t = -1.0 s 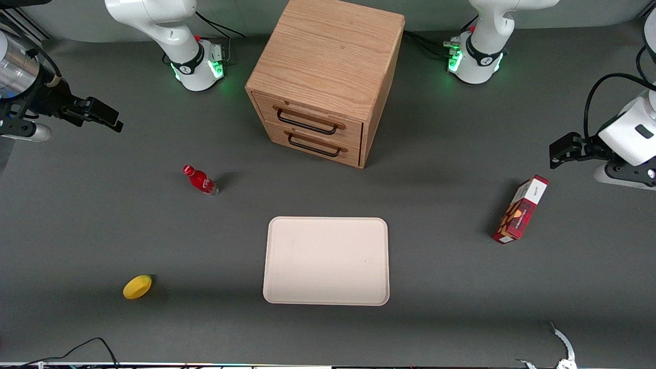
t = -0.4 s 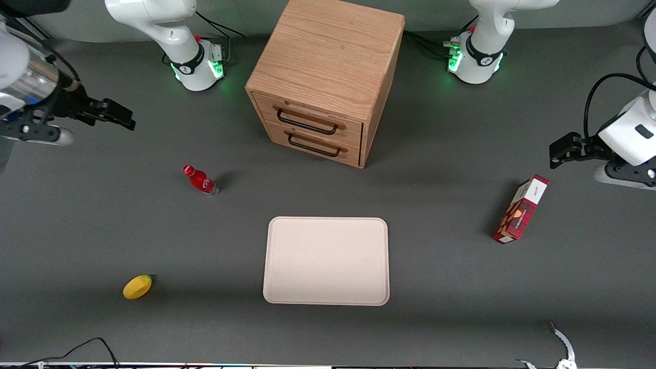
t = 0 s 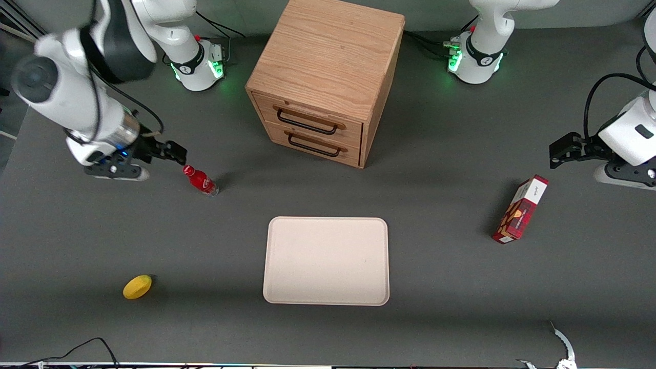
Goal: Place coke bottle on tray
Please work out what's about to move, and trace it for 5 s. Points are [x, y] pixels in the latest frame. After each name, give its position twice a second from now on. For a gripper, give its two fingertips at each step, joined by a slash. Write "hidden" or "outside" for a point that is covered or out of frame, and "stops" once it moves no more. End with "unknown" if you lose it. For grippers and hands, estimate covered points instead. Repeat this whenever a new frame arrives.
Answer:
red coke bottle: [201, 180] [201, 180] [201, 180] [201, 180] [201, 180] [201, 180] [190, 175] [178, 168] [195, 183] [243, 224] [276, 269]
gripper: [150, 159]/[182, 161] [172, 176]/[200, 178] [174, 176]/[202, 177] [175, 173]/[203, 174] [178, 166]/[199, 168] [178, 169]/[199, 170] [186, 172]/[196, 173] [177, 170]/[187, 170] [154, 147]/[167, 147] [225, 218]/[236, 220] [260, 257]/[270, 262]

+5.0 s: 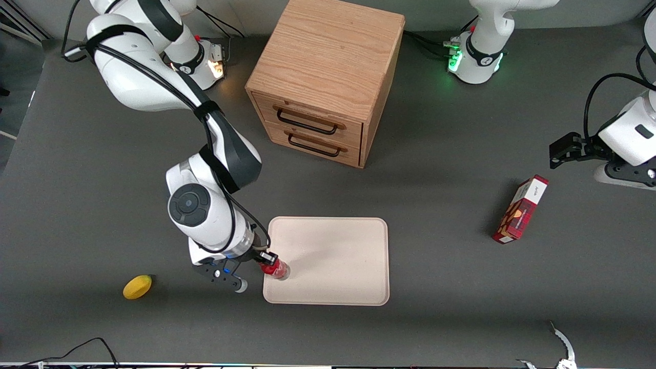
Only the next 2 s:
gripper: [260, 257]/[270, 262] [261, 265]/[270, 270] [250, 259]/[276, 271] [164, 174]/[206, 183] [55, 113]/[96, 117]

